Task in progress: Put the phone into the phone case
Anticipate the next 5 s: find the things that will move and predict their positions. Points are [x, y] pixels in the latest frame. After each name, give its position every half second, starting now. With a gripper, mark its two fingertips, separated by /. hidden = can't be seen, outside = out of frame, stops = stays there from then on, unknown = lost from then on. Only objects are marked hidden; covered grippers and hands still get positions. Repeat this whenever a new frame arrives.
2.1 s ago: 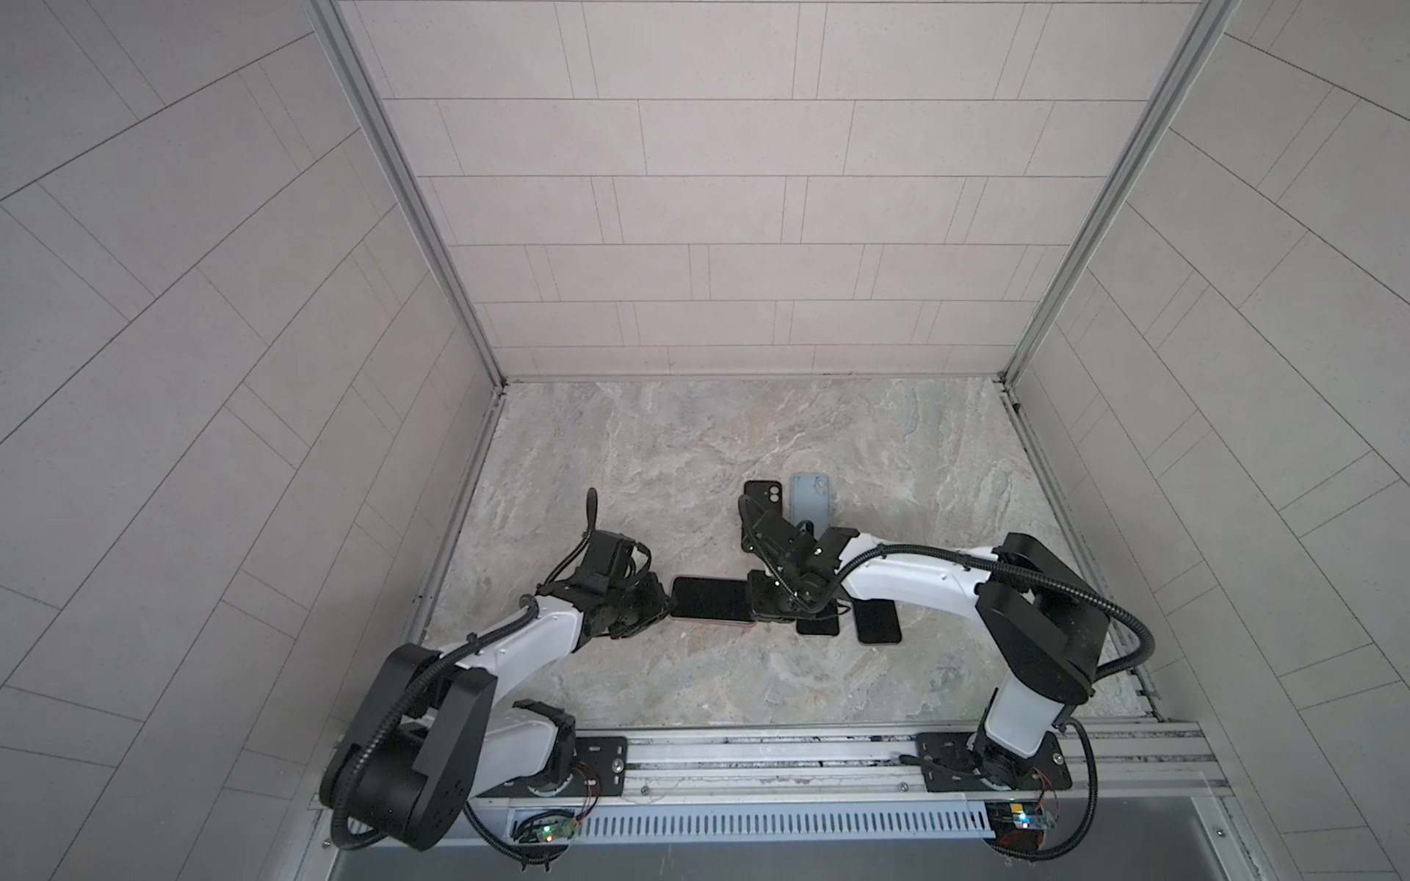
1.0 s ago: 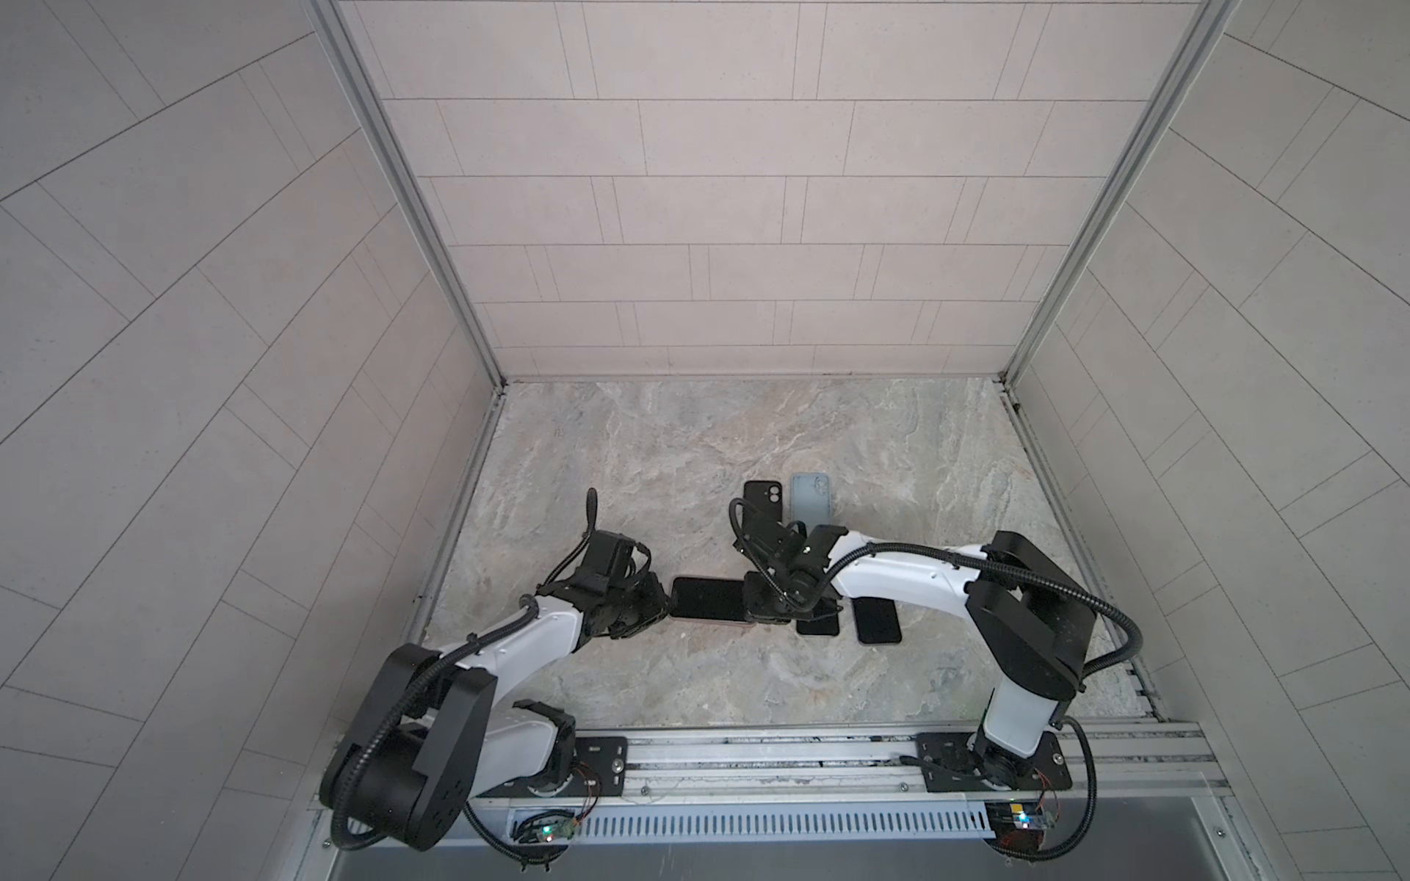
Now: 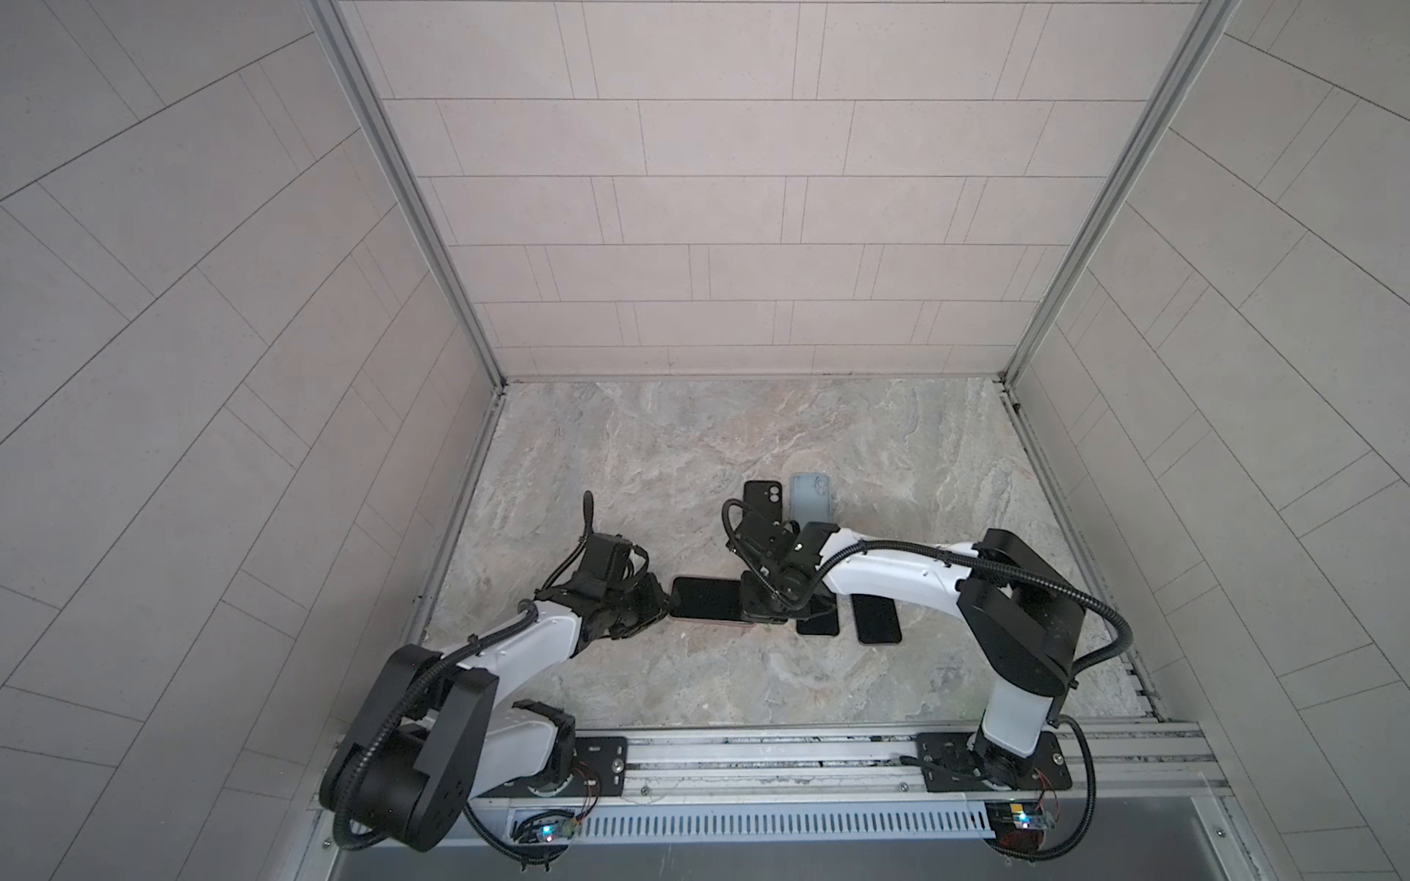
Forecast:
left gripper: [672, 597]/[667, 610] [671, 596]/[667, 609] [670, 595]/[666, 608] [670, 595]/[665, 608] [670, 606]/[665, 621] [680, 625]/[673, 638] [688, 618]/[681, 631] [689, 611]/[683, 625] [688, 605]/[683, 619] [688, 598]/[683, 613] [690, 592]/[685, 608]
right gripper: [743, 617]/[745, 586] [742, 617]/[744, 586] [740, 617]/[743, 586] [740, 617]/[743, 586] [746, 571]/[746, 549] [735, 570]/[732, 540] [756, 607]/[750, 573] [762, 619]/[755, 583] [765, 624]/[757, 587] stops

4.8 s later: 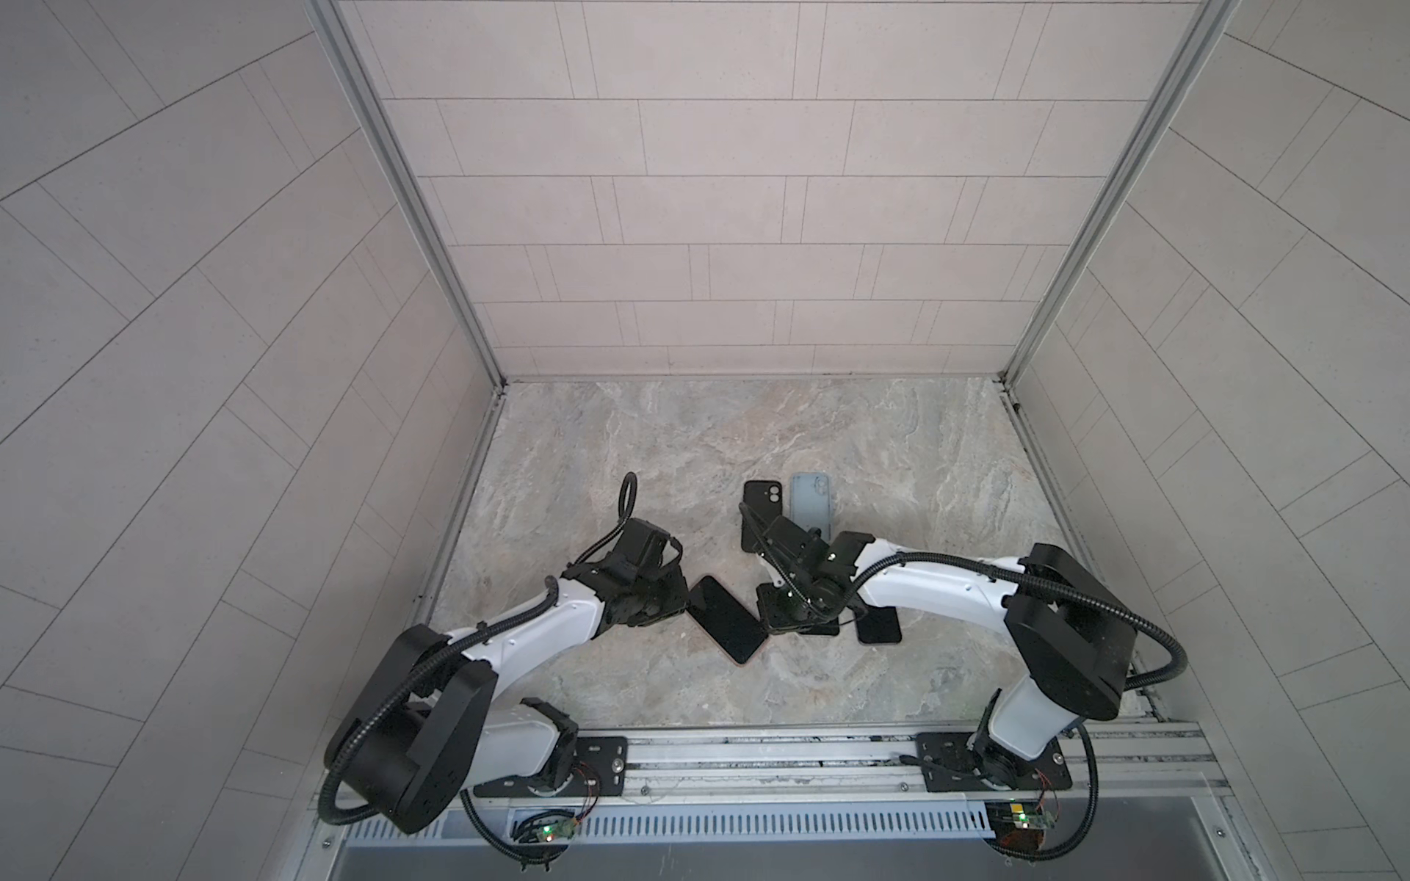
left gripper: [690, 592]/[685, 608] [692, 592]/[685, 608] [690, 595]/[683, 610] [688, 595]/[683, 610] [687, 595]/[683, 610] [689, 595]/[683, 610] [690, 595]/[683, 610] [681, 584]/[676, 603] [638, 570]/[632, 586] [609, 572]/[602, 584] [608, 575]/[602, 586]
right gripper: [769, 630]/[760, 592] [767, 632]/[758, 595] [767, 632]/[758, 595] [768, 636]/[758, 599] [767, 639]/[756, 601] [765, 639]/[754, 600] [765, 639]/[754, 599] [757, 627]/[745, 589] [744, 642]/[747, 612] [735, 655]/[754, 629] [725, 650]/[753, 623]

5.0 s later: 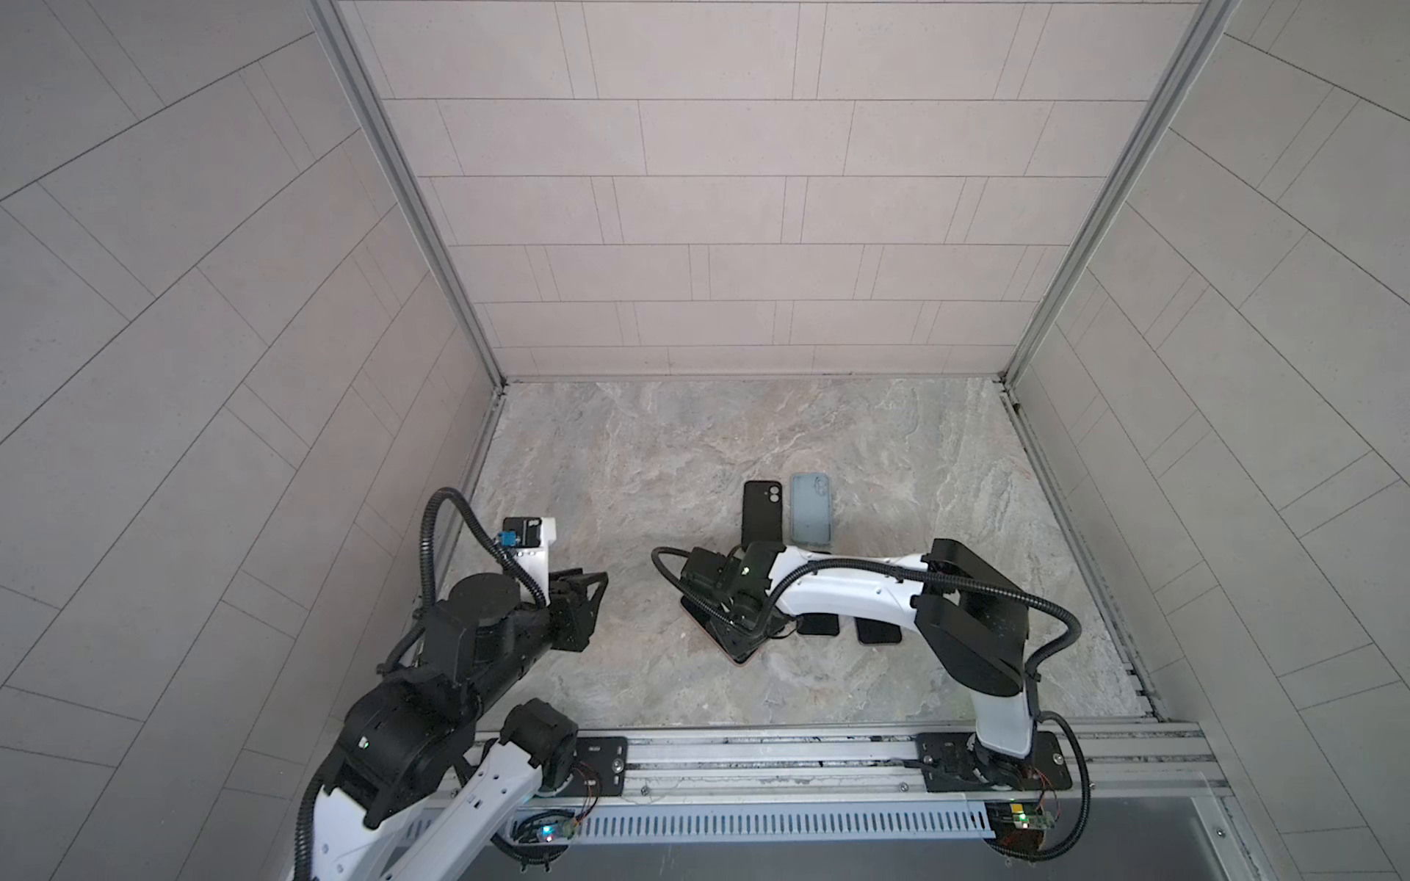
black phone in pink case: [725, 619] [725, 619] [725, 619] [725, 619] [725, 619] [719, 611] [709, 590] [697, 521] [690, 502] stops
right gripper: [725, 650]/[754, 623] [701, 628]/[736, 603] [688, 610]/[723, 586] [692, 612]/[727, 588] [707, 626]/[743, 601] [700, 629]/[740, 606] [688, 618]/[733, 599] [670, 540]/[725, 537] [662, 518]/[725, 520] [680, 519]/[739, 521] [719, 521]/[767, 523]

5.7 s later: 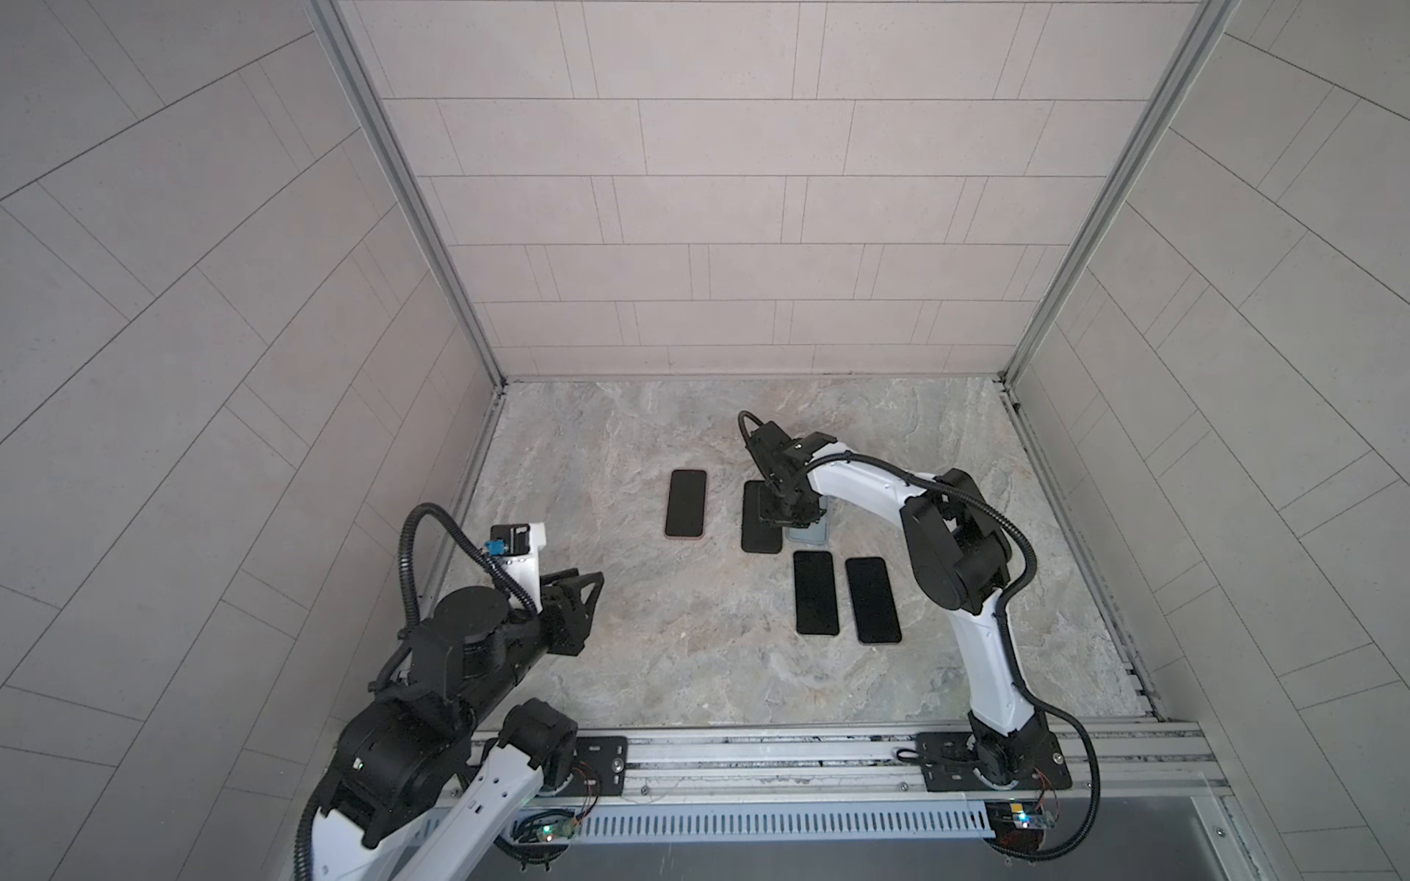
black phone case: [762, 515] [762, 515] [762, 516] [755, 543] [737, 606] [720, 654] [718, 623] [718, 610] stops
right gripper: [773, 524]/[806, 526] [772, 523]/[802, 526] [773, 524]/[795, 525] [769, 548]/[781, 546] [752, 601]/[762, 594] [736, 641]/[745, 630] [734, 617]/[743, 606] [732, 603]/[740, 592] [768, 594]/[819, 581] [787, 598]/[852, 590] [794, 601]/[847, 592]

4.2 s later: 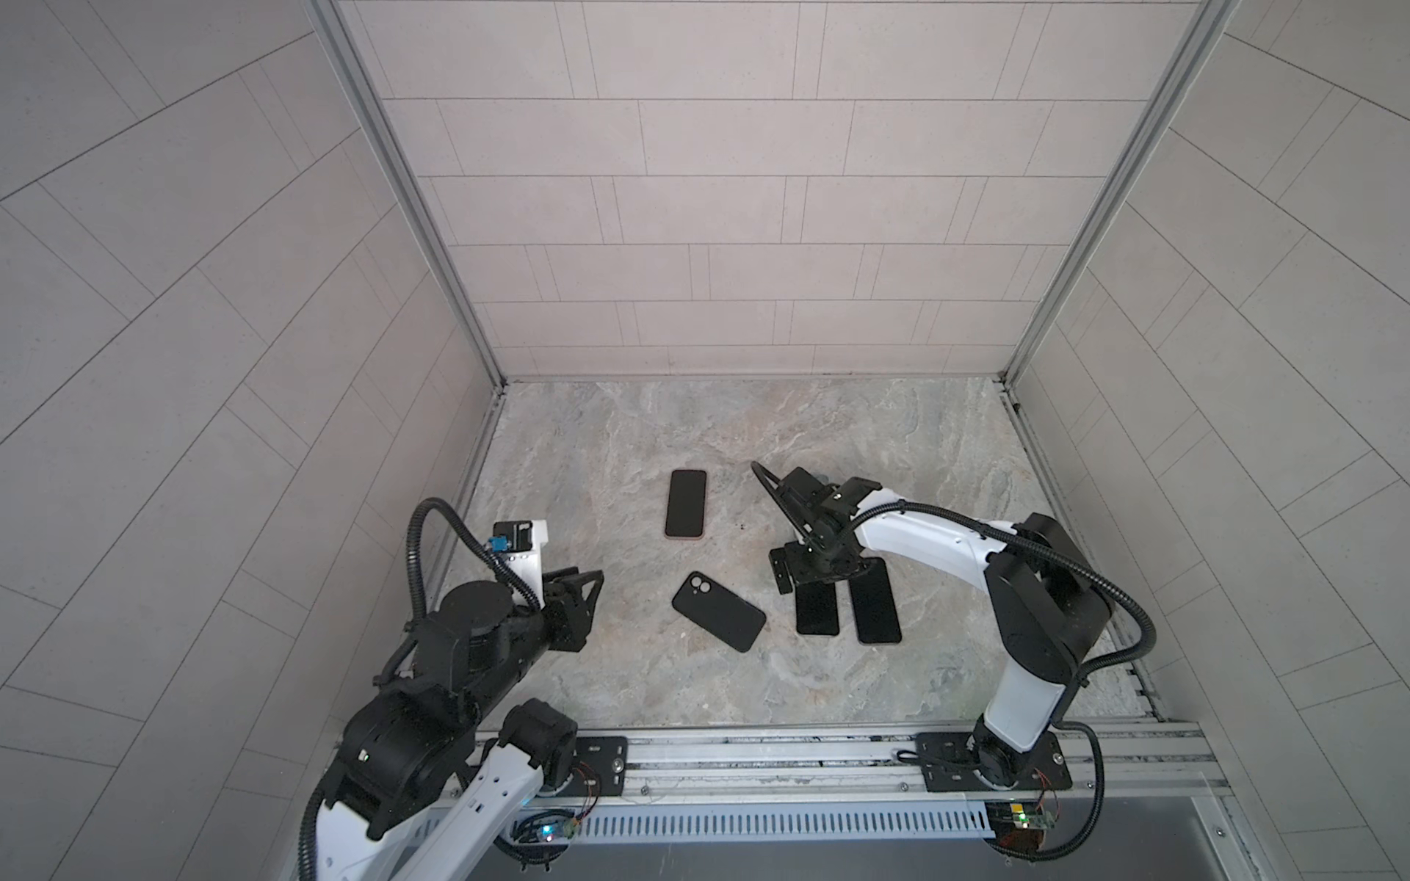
black phone with silver edge: [815, 592] [817, 592] [817, 584] [775, 589] [754, 610] [751, 607] [735, 591] [712, 561] [709, 537] stops
left gripper: [604, 570]/[599, 584] [604, 570]/[599, 584] [615, 568]/[610, 581] [686, 553]/[676, 573] [713, 550]/[698, 576] [722, 561]/[711, 582] [702, 555]/[693, 572] [673, 534]/[667, 554] [664, 517]/[662, 535] [663, 510]/[664, 529] [663, 504]/[667, 524]
right gripper: [782, 590]/[850, 577] [791, 603]/[853, 599] [795, 599]/[844, 588] [766, 611]/[806, 593] [749, 634]/[788, 614] [747, 633]/[786, 612] [754, 598]/[780, 589] [757, 539]/[765, 550] [745, 520]/[752, 532] stops

